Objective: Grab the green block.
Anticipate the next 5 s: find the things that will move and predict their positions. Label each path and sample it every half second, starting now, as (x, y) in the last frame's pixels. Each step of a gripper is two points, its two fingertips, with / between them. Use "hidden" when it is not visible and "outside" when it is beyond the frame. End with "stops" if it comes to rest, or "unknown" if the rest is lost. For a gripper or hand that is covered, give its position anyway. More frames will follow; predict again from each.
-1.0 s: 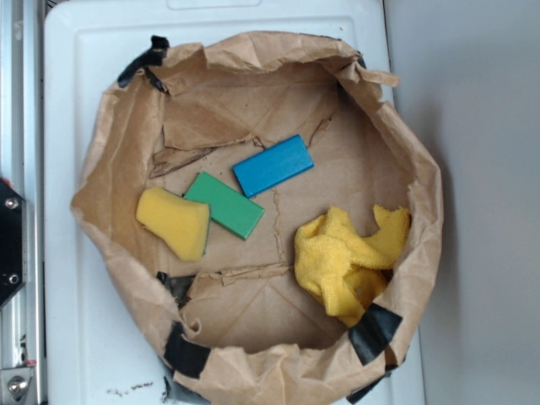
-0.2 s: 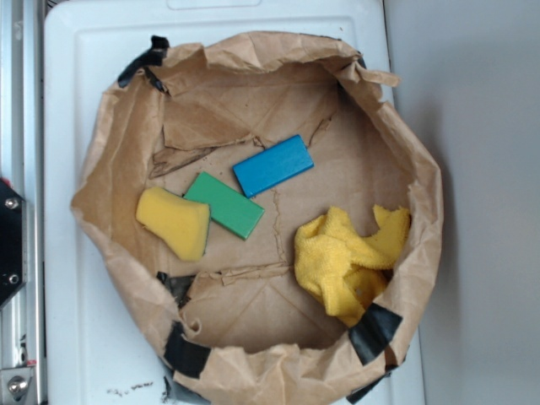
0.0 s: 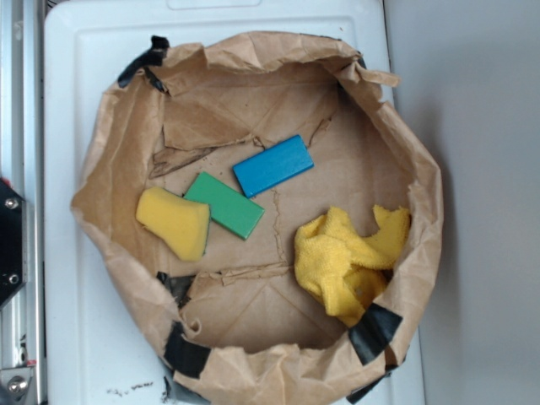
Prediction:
robot gripper: outside (165, 148)/(164, 267) (285, 136)/(281, 244) (298, 135)/(294, 242) (310, 136)/(309, 229) (322, 144)/(324, 227) (289, 128)/(295, 215) (253, 117)/(254, 207) (244, 115)/(245, 201) (241, 118)/(240, 205) (238, 134)/(229, 221)

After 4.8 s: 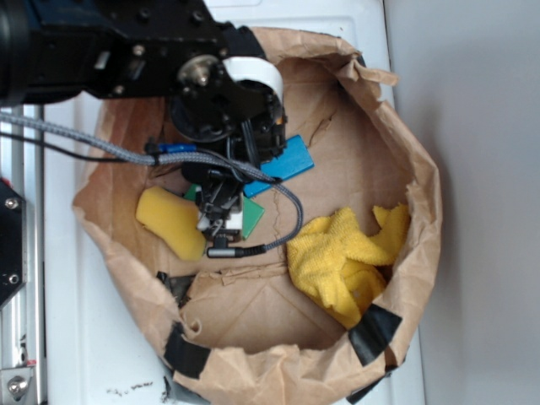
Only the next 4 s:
green block: (224, 205) (224, 205) (224, 207) (223, 208) (223, 207) (229, 203) (238, 198) (238, 187) (231, 172)
blue block: (273, 165) (273, 165) (275, 167) (278, 169) (278, 169) (284, 162) (294, 151) (298, 144) (299, 141)
robot gripper: (233, 128)/(225, 216) (245, 143)/(236, 229) (252, 151)/(243, 233) (236, 156)/(224, 236) (222, 155)/(208, 237) (230, 154)/(219, 234) (252, 156)/(244, 229) (255, 153)/(249, 216) (246, 149)/(240, 197)

